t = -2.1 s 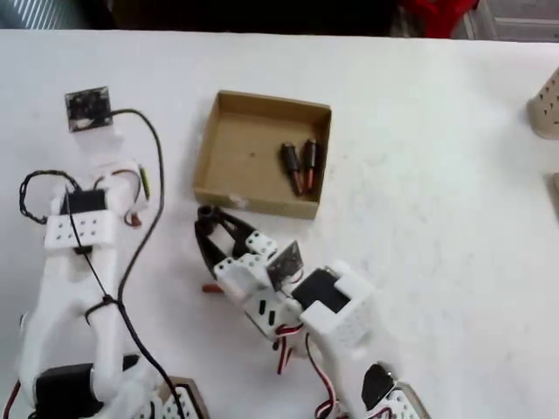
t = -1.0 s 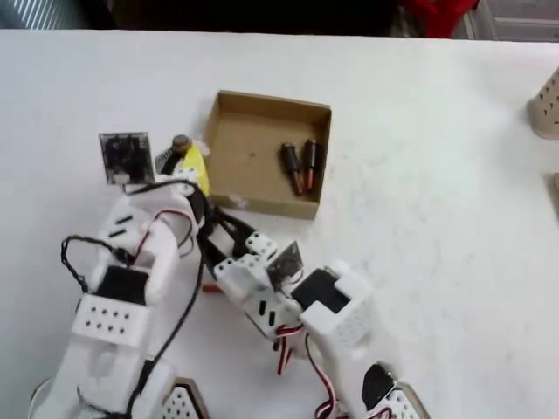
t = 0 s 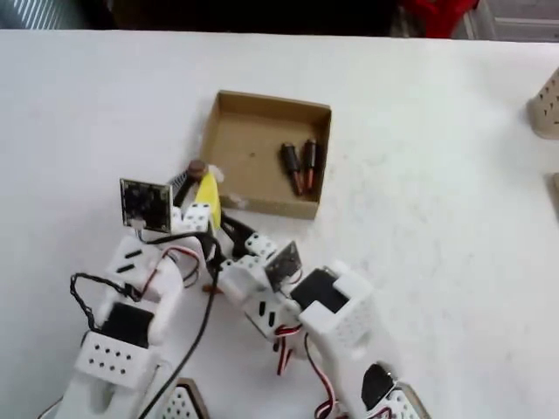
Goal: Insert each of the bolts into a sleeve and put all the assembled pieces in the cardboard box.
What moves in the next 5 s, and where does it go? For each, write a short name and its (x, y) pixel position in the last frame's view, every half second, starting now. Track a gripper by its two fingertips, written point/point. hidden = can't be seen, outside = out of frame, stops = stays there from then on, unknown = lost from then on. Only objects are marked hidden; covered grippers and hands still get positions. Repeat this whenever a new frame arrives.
rusty bolt: (198, 177) (202, 182) (200, 182) (205, 187) hidden hidden hidden (232, 208) (261, 194) (278, 181) (286, 161)
black sleeve: hidden hidden hidden hidden hidden hidden hidden (232, 212) (261, 197) (273, 197) hidden
left gripper: (193, 175)/(210, 172) (196, 179)/(212, 177) (194, 180)/(211, 178) (198, 185)/(215, 183) (192, 189)/(233, 192) (183, 193)/(255, 201) (158, 216)/(204, 218) (134, 240)/(147, 237) (129, 255)/(142, 253) (130, 270)/(143, 268) (131, 279)/(144, 278)
right gripper: (197, 224)/(215, 212) (197, 225)/(215, 214) (197, 224)/(215, 212) (197, 224)/(215, 212) (197, 224)/(215, 212) (197, 224)/(215, 212) (208, 222)/(225, 211) (225, 216)/(242, 207) (252, 203)/(270, 196) (270, 189)/(289, 182) (285, 166)/(303, 159)

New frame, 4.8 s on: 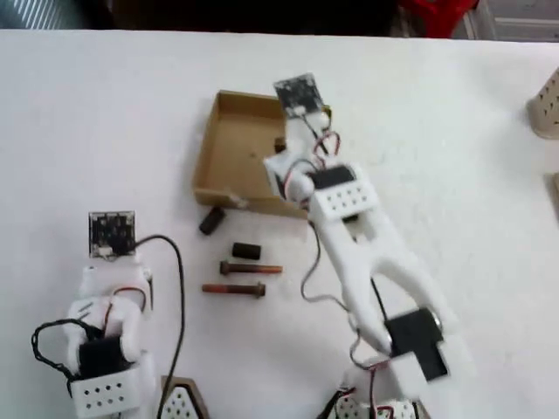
rusty bolt: (286, 161) hidden (300, 155) stops
assembled bolt with black sleeve: hidden (293, 171) (272, 175) stops
left gripper: (131, 279)/(144, 278) (131, 279)/(144, 278) (131, 279)/(144, 278) (131, 279)/(144, 278) (131, 279)/(144, 278) (131, 279)/(144, 278) (131, 279)/(144, 278) (131, 279)/(144, 278) (135, 268)/(148, 265) (140, 257)/(153, 253) (155, 253)/(169, 250)
right gripper: (281, 169)/(299, 162) (291, 160)/(309, 155) (289, 161)/(314, 155) (273, 202)/(292, 189) (259, 237)/(272, 219) (250, 252)/(262, 230) (243, 263)/(253, 239) (242, 260)/(249, 243) (266, 260)/(277, 245) (291, 259)/(305, 248) (309, 258)/(324, 248)

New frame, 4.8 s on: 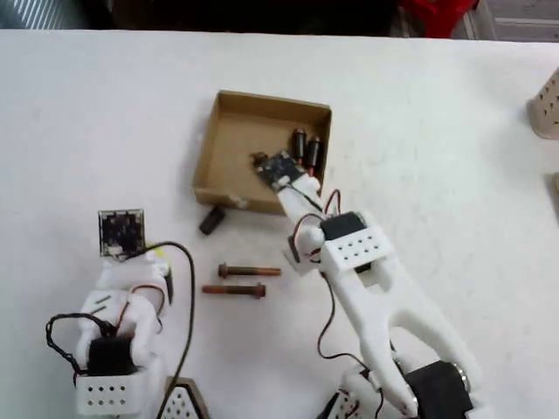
rusty bolt: (249, 271) (249, 271) (249, 271) (249, 271) (249, 271) (255, 248) (254, 249) (256, 247) (258, 245) (254, 247) (232, 240)
rusty bolt: (234, 289) (234, 289) (234, 289) (234, 289) (234, 289) (236, 275) (236, 275) (236, 275) (236, 275) (216, 297) (203, 312)
left gripper: (142, 251)/(155, 246) (175, 256)/(189, 255) (208, 262)/(222, 264) (217, 271)/(232, 274) (224, 281)/(239, 285) (217, 254)/(234, 257) (219, 251)/(256, 255) (223, 247)/(268, 249) (229, 243)/(272, 239) (238, 242)/(264, 238) (224, 233)/(239, 230)
right gripper: (306, 259)/(321, 250) (313, 255)/(329, 246) (320, 251)/(336, 243) stops

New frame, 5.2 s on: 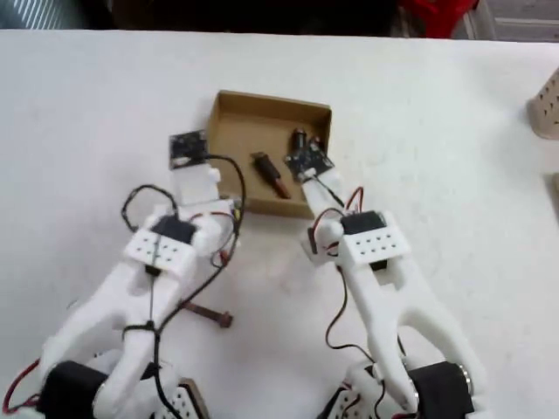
rusty bolt: (220, 235) (199, 224) (177, 214) (164, 208) (164, 208) (164, 208) (153, 168) (163, 173) (181, 186) (190, 192) (189, 189)
black sleeve: hidden hidden hidden (245, 224) (221, 216) (201, 233) (199, 236) (199, 236) hidden hidden hidden
left gripper: (212, 227)/(228, 223) (191, 220)/(207, 216) (170, 212)/(186, 208) (157, 208)/(173, 203) (157, 208)/(173, 203) (157, 208)/(173, 203) (148, 168)/(162, 163) (159, 174)/(174, 169) (178, 189)/(192, 186) (186, 195)/(200, 192) (185, 193)/(199, 190)
right gripper: (321, 250)/(338, 242) (292, 244)/(309, 235) (262, 238)/(280, 228) (235, 231)/(253, 219) (211, 223)/(230, 209) (192, 241)/(211, 226) (190, 244)/(209, 229) (190, 244)/(209, 229) (190, 244)/(209, 229) (191, 241)/(210, 226) (193, 234)/(211, 219)

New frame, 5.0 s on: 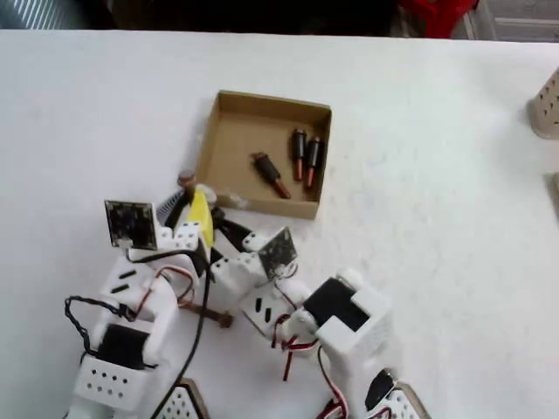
rusty bolt: (189, 189) (190, 187) (190, 187) (195, 193) (197, 194) (199, 199) (201, 205) (204, 221) (208, 226) (209, 223) (209, 233)
left gripper: (185, 193)/(199, 190) (187, 190)/(201, 187) (187, 190)/(201, 187) (190, 197)/(204, 194) (192, 198)/(206, 195) (195, 203)/(209, 200) (197, 208)/(211, 205) (198, 223)/(213, 219) (201, 226)/(219, 223) (198, 221)/(257, 228) (198, 225)/(256, 236)
right gripper: (193, 234)/(211, 219) (194, 237)/(212, 222) (192, 239)/(211, 225) (196, 244)/(214, 230) (197, 244)/(215, 230) (198, 244)/(216, 230) stops

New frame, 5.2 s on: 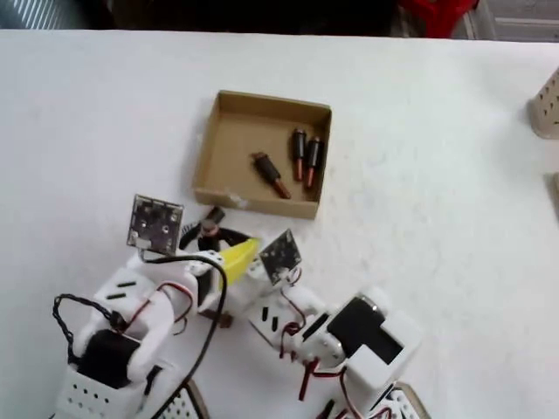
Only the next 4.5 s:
black sleeve: (299, 147) (299, 147) (299, 147) (299, 147) (299, 147) hidden (286, 149) hidden (286, 149) (286, 149)
rusty bolt: (210, 237) (215, 234) (227, 227) (264, 195) (289, 161) (282, 165) (277, 183) stops
black sleeve: (209, 240) (215, 237) (226, 231) (263, 198) (288, 162) (285, 163) (284, 182) hidden (284, 182) (284, 182)
assembled bolt with black sleeve: (272, 175) (272, 175) (272, 175) (272, 175) (272, 175) (265, 173) (257, 171) stops
left gripper: (198, 227)/(256, 239) (125, 204)/(140, 199) (121, 233)/(135, 229) (125, 246)/(138, 242) (129, 250)/(142, 246) (129, 250)/(142, 246) (129, 250)/(142, 246) (124, 248)/(137, 245) (103, 244)/(115, 240) (108, 249)/(121, 245)
right gripper: (201, 244)/(219, 232) (207, 242)/(225, 229) (217, 235)/(236, 222) (253, 202)/(273, 193) (277, 166)/(299, 159) (281, 157)/(305, 148) (286, 167)/(313, 156) (271, 222)/(293, 208) (249, 332)/(261, 312) (223, 353)/(232, 333)

